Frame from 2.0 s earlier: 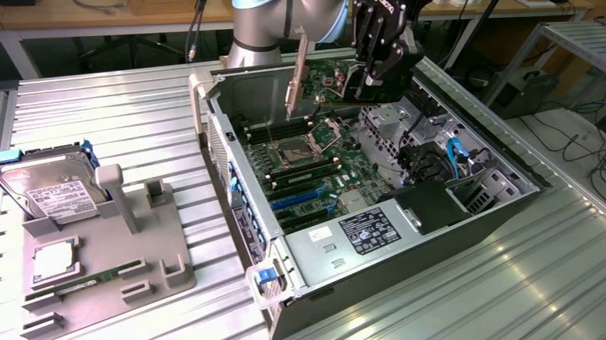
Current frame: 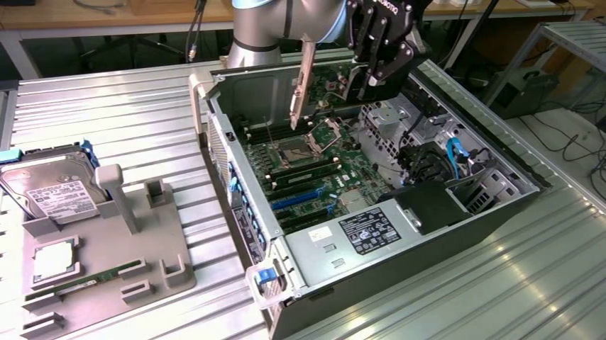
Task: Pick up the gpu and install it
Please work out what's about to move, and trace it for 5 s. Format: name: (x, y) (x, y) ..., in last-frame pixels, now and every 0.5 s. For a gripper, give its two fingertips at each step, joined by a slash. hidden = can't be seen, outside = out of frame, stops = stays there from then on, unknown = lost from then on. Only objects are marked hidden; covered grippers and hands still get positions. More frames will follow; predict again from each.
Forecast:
green graphics card with fan: (349, 87) (349, 89) (349, 91) (349, 93) (349, 95) (347, 99) (346, 102) (345, 103) stops
gripper: (356, 89)/(364, 97) (356, 89)/(364, 97) (357, 91)/(364, 99) (356, 94)/(364, 102) (355, 97)/(363, 105) (354, 101)/(361, 109) (353, 104)/(360, 112) (353, 105)/(360, 113) stops

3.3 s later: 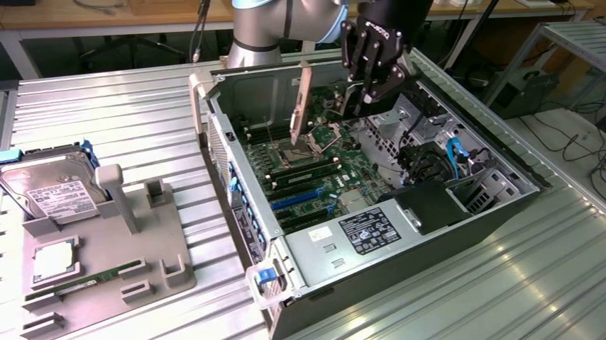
green graphics card with fan: (346, 103) (345, 104) (345, 105) (344, 106) (344, 107) (343, 108) (343, 109) (342, 110) (342, 112) stops
gripper: (353, 105)/(360, 113) (352, 106)/(359, 114) (352, 107)/(359, 115) (351, 108)/(358, 116) (351, 109)/(358, 117) (351, 110)/(358, 118) (350, 111)/(357, 119) (350, 112)/(357, 120) (349, 114)/(356, 122) stops

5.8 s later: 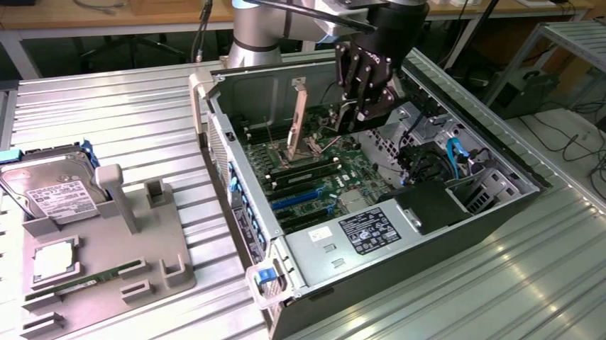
green graphics card with fan: (339, 118) (339, 119) (339, 121) (338, 122) (338, 123) (338, 125) (337, 126) (337, 127) stops
gripper: (347, 121)/(354, 129) (347, 122)/(353, 130) (346, 123)/(353, 131) (346, 124)/(352, 132) (346, 125)/(352, 133) (345, 126)/(352, 134) (345, 127)/(351, 135) (345, 129)/(351, 137) stops

